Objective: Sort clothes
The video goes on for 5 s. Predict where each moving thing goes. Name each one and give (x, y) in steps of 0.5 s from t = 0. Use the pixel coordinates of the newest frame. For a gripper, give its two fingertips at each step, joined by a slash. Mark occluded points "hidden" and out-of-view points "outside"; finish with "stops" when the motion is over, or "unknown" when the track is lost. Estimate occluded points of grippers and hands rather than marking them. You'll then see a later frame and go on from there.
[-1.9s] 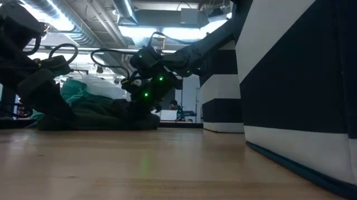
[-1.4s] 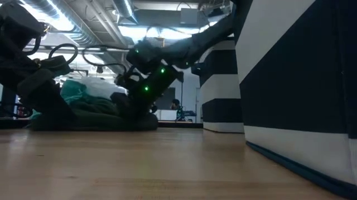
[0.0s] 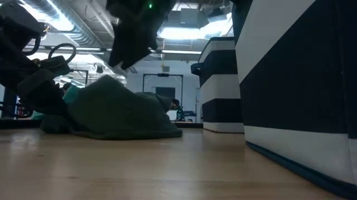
dark green garment: (110, 111) (112, 115) (112, 119) (113, 118) (113, 113) (128, 90) (152, 55) (177, 21) (204, 3) hidden hidden
robot's right gripper: (114, 69)/(125, 71) (113, 113)/(129, 108) (112, 145)/(131, 138) (121, 147)/(124, 147) (119, 136)/(121, 135) (140, 61)/(142, 61) (162, 9)/(163, 10) outside outside outside outside

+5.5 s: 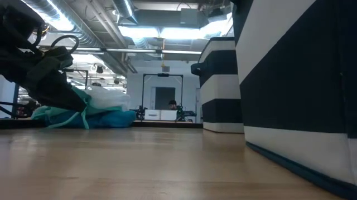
robot's left gripper: (84, 108)/(86, 106) (85, 107)/(87, 104) (85, 107)/(87, 104) (84, 108)/(86, 105) (84, 108)/(86, 105) (84, 109)/(85, 106) (82, 111)/(83, 109) (75, 117)/(77, 116) (76, 116)/(79, 115) (83, 106)/(85, 104) (95, 59)/(99, 62)
robot's right gripper: outside outside outside outside (155, 4)/(164, 12) (122, 47)/(132, 49) (114, 80)/(125, 82) (110, 94)/(121, 95) (112, 97)/(122, 99) (106, 88)/(116, 89) (126, 51)/(137, 48)

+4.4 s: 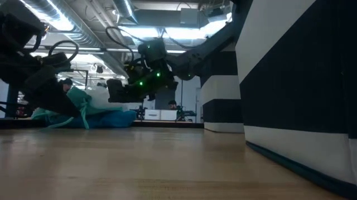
mint shorts with white lining: (81, 104) (81, 104) (81, 104) (80, 107) (79, 110) (81, 104) (85, 96) (88, 88) (88, 89) (89, 89) (91, 88)
turquoise blue garment: (92, 119) (92, 119) (92, 119) (91, 120) (90, 120) (88, 120) (87, 120) stops
robot's left gripper: (78, 114)/(80, 113) (93, 65)/(96, 66) (91, 71)/(96, 75) (87, 101)/(91, 104) (82, 121)/(83, 124) (97, 115)/(97, 115) (105, 72)/(105, 72) (107, 60)/(107, 60) (108, 60)/(108, 60) (114, 56)/(114, 56) (117, 56)/(117, 56)
robot's right gripper: (110, 98)/(120, 99) (123, 50)/(134, 48) (130, 63)/(140, 59) (132, 69)/(142, 64) (132, 69)/(142, 65) (141, 78)/(149, 71) (129, 65)/(133, 61) (99, 64)/(107, 62) (84, 74)/(96, 72) (97, 68)/(110, 61) (95, 55)/(109, 48)

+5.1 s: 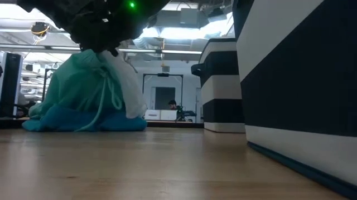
mint shorts with white lining: (91, 87) (94, 84) (90, 81) (92, 80) (104, 68) (120, 50) (152, 23) (209, 8) (221, 2) hidden hidden
turquoise blue garment: (85, 120) (86, 120) (87, 120) (87, 120) (93, 121) (99, 121) stops
robot's left gripper: (117, 56)/(117, 56) (121, 45)/(121, 44) (118, 44)/(118, 44) (117, 45)/(116, 43) (106, 19)/(104, 15) (102, 27)/(101, 22) (107, 39)/(106, 35) (112, 45)/(111, 41) stops
robot's right gripper: (96, 52)/(111, 45) (103, 61)/(117, 54) (97, 64)/(109, 61) (104, 65)/(106, 64) (123, 24)/(125, 23) outside outside outside outside outside outside

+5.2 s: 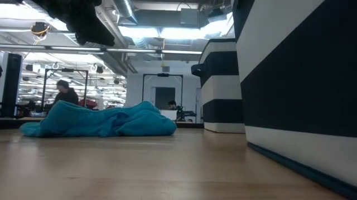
robot's left gripper: (114, 45)/(114, 41) (114, 45)/(114, 41) (115, 52)/(115, 49) (119, 62)/(119, 60) (119, 66)/(119, 64) (120, 65)/(120, 63) (116, 69)/(116, 67) (100, 95)/(99, 94) (89, 109)/(89, 109) (81, 124)/(82, 124) (85, 126)/(86, 125)
robot's right gripper: outside outside outside/(309, 2) (306, 79)/(305, 80) (312, 76)/(311, 81) outside/(331, 4) outside (174, 1)/(179, 10) (142, 59)/(145, 64) (121, 113)/(126, 112) (122, 147)/(127, 143)

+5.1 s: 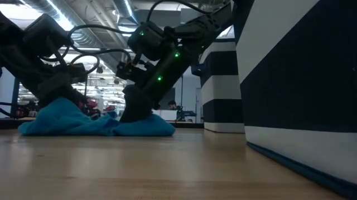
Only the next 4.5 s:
turquoise blue garment: (96, 122) (116, 122) (152, 92) (181, 37) hidden hidden hidden hidden hidden hidden
robot's left gripper: (86, 125)/(87, 124) (87, 124)/(88, 123) (91, 115)/(91, 114) stops
robot's right gripper: (123, 148)/(127, 145) (130, 139)/(131, 139) (153, 74)/(153, 74) outside outside outside outside (346, 31)/(346, 32) outside outside

